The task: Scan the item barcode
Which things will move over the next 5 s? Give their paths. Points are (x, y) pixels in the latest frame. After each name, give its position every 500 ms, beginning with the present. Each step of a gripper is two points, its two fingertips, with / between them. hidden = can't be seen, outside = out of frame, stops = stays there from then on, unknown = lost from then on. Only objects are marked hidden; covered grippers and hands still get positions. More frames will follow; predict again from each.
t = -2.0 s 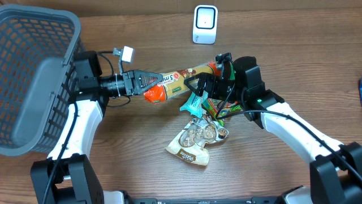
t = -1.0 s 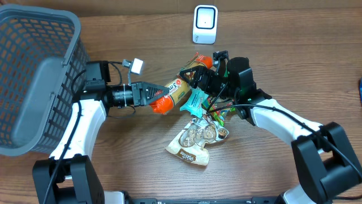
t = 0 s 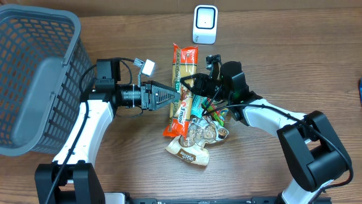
orange-ended spaghetti pack: (182, 91) (184, 83) (178, 83) (174, 83) (174, 80) (179, 78) (176, 70) (178, 69) (185, 71) (191, 73) (191, 71)
robot's left gripper: (176, 92)/(178, 95) (162, 104)/(175, 105) (163, 102)/(184, 108) (165, 101)/(185, 107) (173, 103)/(174, 103) (179, 99)/(180, 99) (172, 92)/(172, 92) (175, 88)/(175, 88) (189, 96)/(189, 96) (193, 98)/(192, 99) (192, 97)/(192, 98)
robot's right gripper: (182, 79)/(184, 80) (183, 70)/(185, 71) (180, 67)/(181, 67) (172, 73)/(174, 74) (172, 72)/(175, 72) (173, 67)/(186, 70) (199, 52)/(208, 52) (198, 69)/(206, 62) (194, 76)/(197, 62) (183, 88)/(183, 73) (183, 83)/(183, 79)

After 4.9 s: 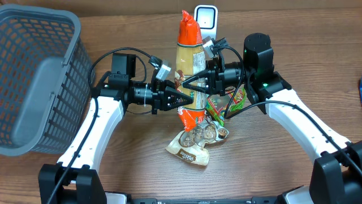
orange-ended spaghetti pack: (191, 71) (191, 71) (182, 81) (176, 88) (172, 95) (170, 99) (166, 105) stops
robot's left gripper: (192, 97)/(192, 98) (188, 88)/(191, 101) (170, 86)/(184, 92) (153, 93)/(174, 95) (148, 87)/(170, 88) (139, 82)/(163, 82) (123, 80)/(150, 80) (120, 86)/(148, 86) (117, 90)/(146, 89) (138, 114)/(164, 115) (147, 118)/(174, 120)
robot's right gripper: (183, 83)/(183, 79) (183, 79)/(185, 76) (174, 88)/(179, 86) (174, 94)/(179, 93) (163, 101)/(168, 99) (163, 103)/(168, 102) (154, 104)/(175, 98) (169, 94)/(192, 90) (228, 62)/(260, 65) (228, 64)/(261, 67) (228, 65)/(260, 69)

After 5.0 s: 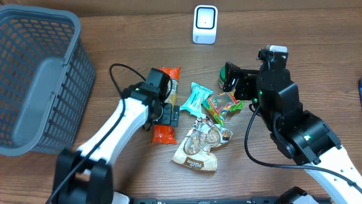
orange-ended spaghetti pack: (166, 105) (166, 105) (165, 105) (165, 93) (165, 81) (173, 75) (184, 73) (186, 74) (185, 73) (187, 71) (195, 65)
robot's left gripper: (147, 118)/(174, 120) (147, 119)/(173, 119) (158, 121)/(165, 121) (168, 123)/(171, 123) (162, 100)/(163, 100) (176, 95)/(177, 95) (186, 98)/(186, 99) (186, 98)/(186, 99) (186, 97)/(186, 98) (187, 93)/(187, 101) (186, 89)/(185, 103)
robot's right gripper: (228, 65)/(260, 69) (226, 66)/(258, 69) (222, 69)/(253, 70) (215, 75)/(244, 74) (220, 78)/(241, 71) (211, 98)/(207, 82) (197, 90)/(192, 67) (183, 75)/(183, 64) (182, 72)/(182, 67) (178, 75)/(178, 72) (185, 67)/(186, 64)

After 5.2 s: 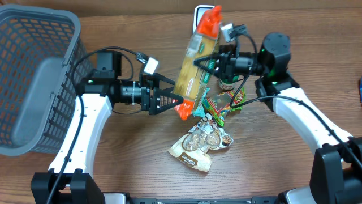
orange-ended spaghetti pack: (198, 62) (206, 48) (210, 34) (214, 21) (210, 11) (207, 1) hidden (235, 12) (284, 38) (330, 62) (337, 70)
robot's left gripper: (179, 86)/(181, 98) (153, 86)/(170, 89) (148, 87)/(167, 89) (147, 88)/(166, 90) (146, 88)/(166, 90) (145, 88)/(165, 90) (145, 88)/(165, 90) (145, 88)/(165, 90) (145, 90)/(165, 91) (153, 92)/(173, 95) (162, 94)/(182, 99)
robot's right gripper: (195, 59)/(196, 56) (203, 40)/(206, 39) (211, 22)/(216, 22) (214, 6)/(220, 6) (223, 9)/(228, 8) (218, 21)/(223, 18) (221, 18)/(226, 15) (231, 10)/(236, 8) (296, 19)/(304, 19) (351, 45)/(358, 49) outside

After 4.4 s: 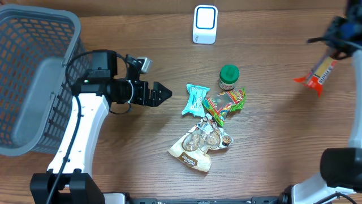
orange-ended spaghetti pack: (329, 61) (336, 69) (343, 76) (350, 83) (347, 81) stops
shiny blue packet: hidden hidden hidden (361, 94) (359, 109) (357, 120) hidden hidden hidden hidden hidden
robot's left gripper: (151, 91)/(171, 94) (161, 94)/(181, 99) (164, 97)/(184, 101) (164, 95)/(184, 97) (166, 93)/(186, 96) (159, 101)/(182, 104) (177, 98)/(200, 108) (182, 95)/(205, 104) (186, 97)/(207, 107) (186, 93)/(206, 101) (187, 98)/(204, 103)
robot's right gripper: (343, 40)/(350, 44) outside outside outside (354, 53)/outside (309, 17)/(336, 31) (270, 28)/(297, 36) (268, 27)/(296, 35) stops

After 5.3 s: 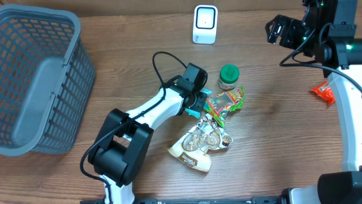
small teal packet: (197, 102) (192, 94) (198, 88) (185, 79) (171, 70) (171, 90) (171, 105) stops
robot's left gripper: (190, 99)/(201, 102) (189, 92)/(191, 93) (199, 82)/(200, 82) (174, 61)/(174, 61) (173, 71)/(173, 71) (171, 95)/(172, 95) (168, 102)/(180, 99) (154, 86)/(172, 82) (135, 96)/(160, 96) (140, 115)/(152, 114) (150, 105)/(150, 105)
robot's right gripper: (266, 27)/(294, 35) (266, 27)/(294, 35) (266, 28)/(294, 36) (254, 34)/(279, 37) (248, 42)/(272, 41) (241, 46)/(264, 43) (240, 47)/(263, 45) (226, 68)/(245, 65) (204, 93)/(205, 93) (185, 107)/(185, 107) (183, 111)/(183, 111)

